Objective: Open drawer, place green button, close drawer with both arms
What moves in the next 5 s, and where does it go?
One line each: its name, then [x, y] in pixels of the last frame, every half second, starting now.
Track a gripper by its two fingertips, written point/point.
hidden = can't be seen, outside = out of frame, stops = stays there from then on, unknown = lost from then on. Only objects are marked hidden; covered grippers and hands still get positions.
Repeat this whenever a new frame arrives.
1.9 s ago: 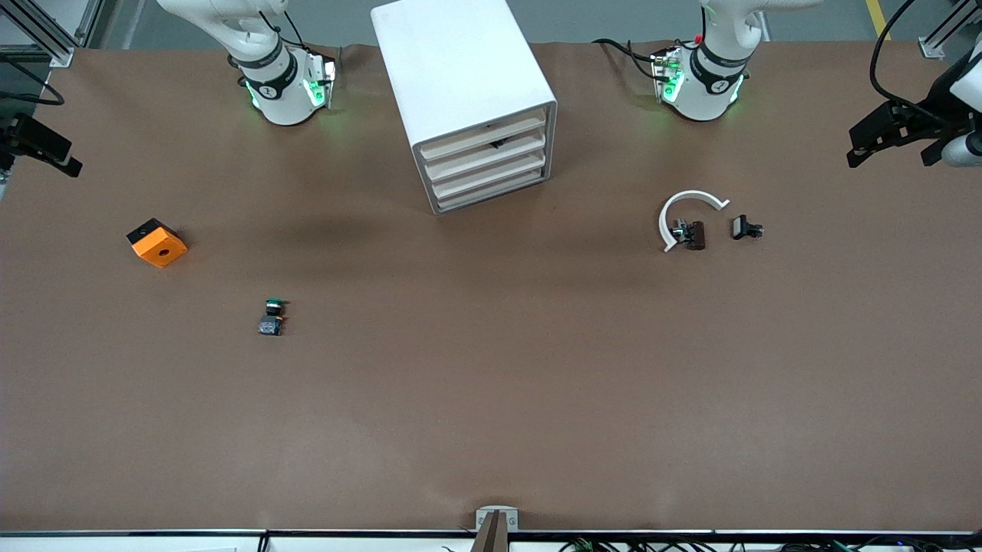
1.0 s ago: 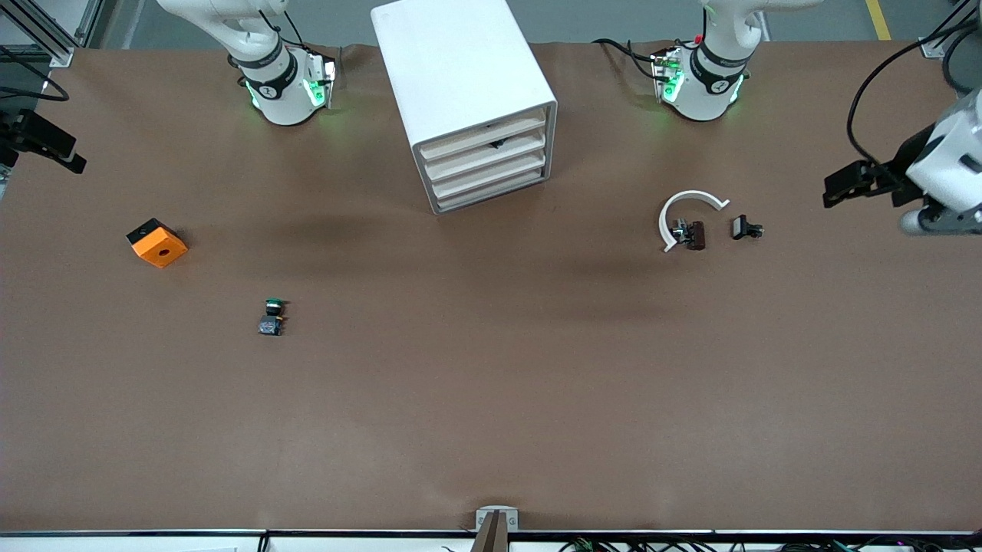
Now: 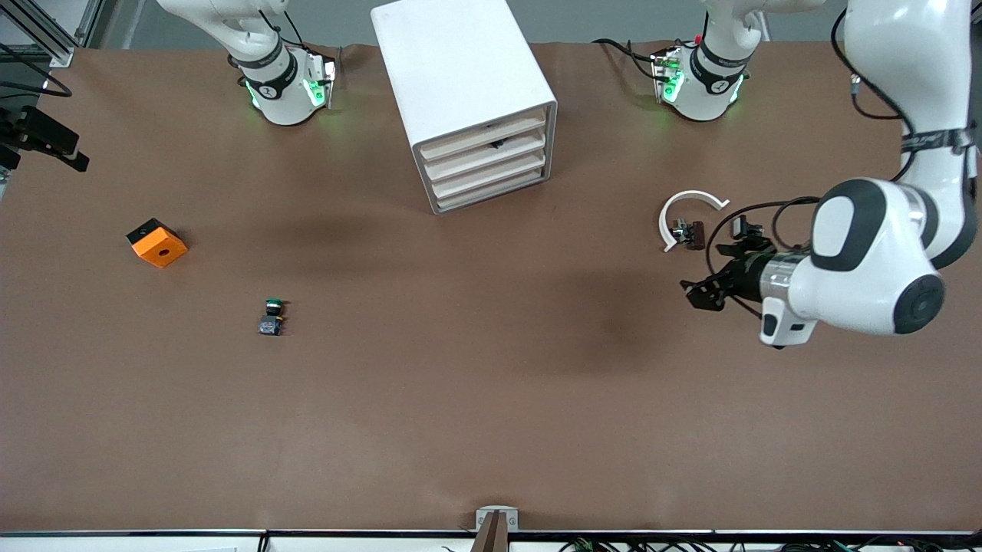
green push button: [272, 317] [272, 317] [272, 317] [272, 317] [272, 317] [272, 317] [272, 317] [272, 317] [272, 317] [279, 314] [321, 298]
white drawer: [479, 153] [479, 153] [479, 153] [479, 153] [479, 153] [479, 153] [479, 153] [480, 157] [484, 166] [493, 188] [500, 205]
robot's left gripper: [683, 284]/[715, 250] [600, 289]/[612, 245] [562, 271]/[565, 228] [527, 247]/[530, 208] [508, 207]/[506, 187] [499, 187]/[496, 170] [497, 180]/[493, 165] [495, 170]/[493, 166] [501, 186]/[500, 183] [520, 226]/[519, 222] [527, 264]/[520, 241]
robot's right gripper: [20, 164]/[84, 166] [19, 164]/[84, 166] [43, 183]/[104, 185] [109, 262]/[161, 263] [197, 306]/[241, 312] [222, 329]/[263, 335] [237, 329]/[276, 334] [245, 324]/[283, 329] [260, 324]/[281, 326] [262, 322]/[279, 324] [302, 306]/[320, 313]

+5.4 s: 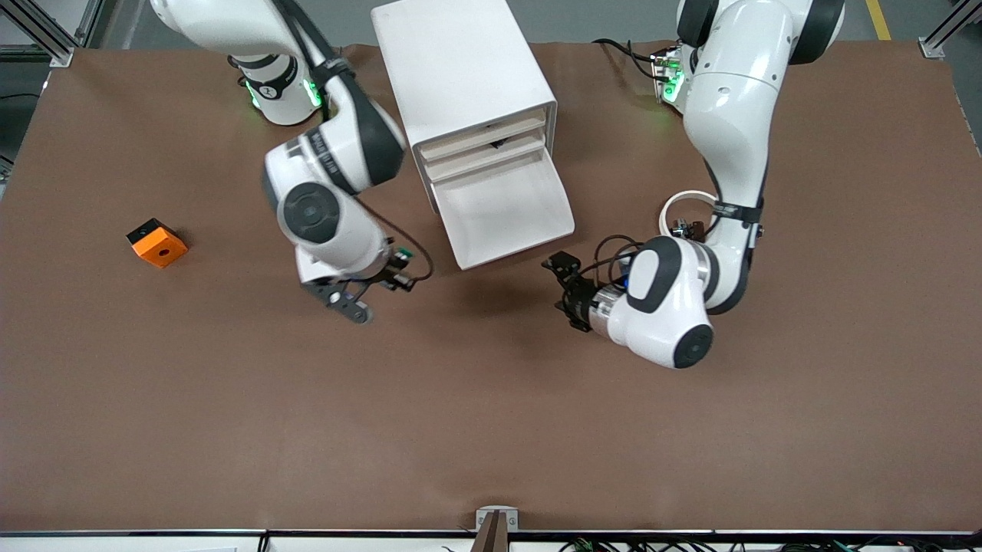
green push button: [399, 267] [484, 231] [524, 217] [533, 216] [535, 216] [535, 216] [535, 216] [535, 216] [532, 215] [526, 206] hidden
robot's left gripper: [558, 302]/[546, 264] [623, 335]/[619, 288] [669, 343]/[688, 298] [696, 338]/[732, 306] [658, 335]/[698, 316] [620, 292]/[662, 279] [591, 291]/[628, 272] [562, 279]/[597, 259] [531, 255]/[567, 239] [520, 244]/[557, 230] [501, 217]/[538, 205]
robot's right gripper: [385, 271]/[402, 282] [473, 231]/[488, 243] [507, 219]/[520, 230] [516, 216]/[529, 227] [523, 218]/[535, 229] [519, 211]/[544, 234] [504, 210]/[538, 233] [430, 239]/[472, 259] [287, 262]/[338, 275] [128, 249]/[187, 249] [48, 247]/[112, 245]

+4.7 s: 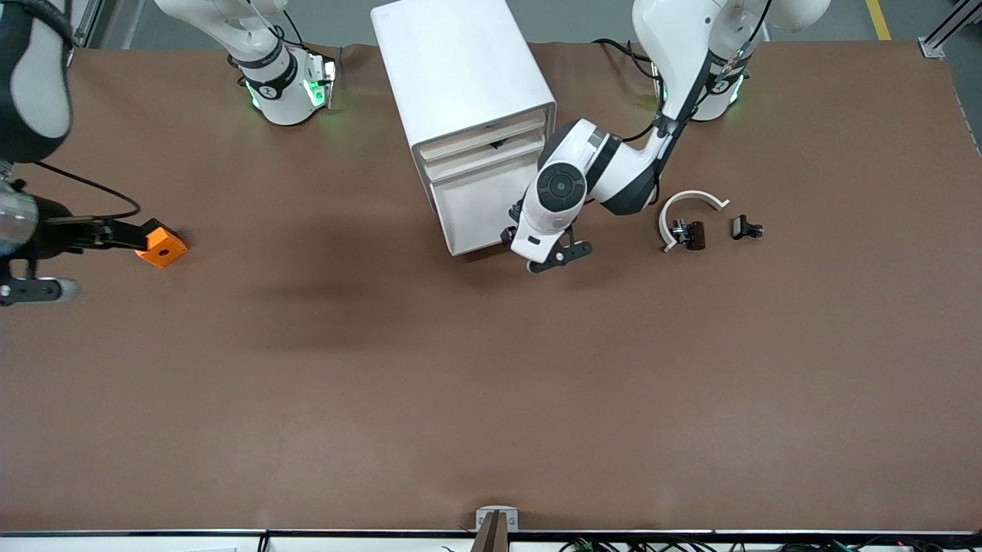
white drawer: [494, 193] [494, 190] [494, 190] [494, 190] [494, 190] [480, 157] stops
robot's left gripper: [516, 239]/[553, 225] [497, 207]/[534, 195] [503, 201]/[541, 188] [513, 251]/[549, 236] [509, 250]/[545, 236] [484, 210]/[519, 198] [478, 202]/[514, 189] [559, 271]/[597, 249] [742, 317]/[784, 290] [858, 286]/[908, 263] [889, 218]/[956, 205]
robot's right gripper: [84, 247]/[145, 244] [44, 246]/[109, 245] [44, 235]/[110, 234] [24, 222]/[93, 221] [12, 174]/[78, 184] [30, 172]/[94, 181] [42, 157]/[103, 165] [47, 146]/[107, 154] [51, 148]/[110, 155] [54, 145]/[113, 153] [44, 144]/[103, 152]

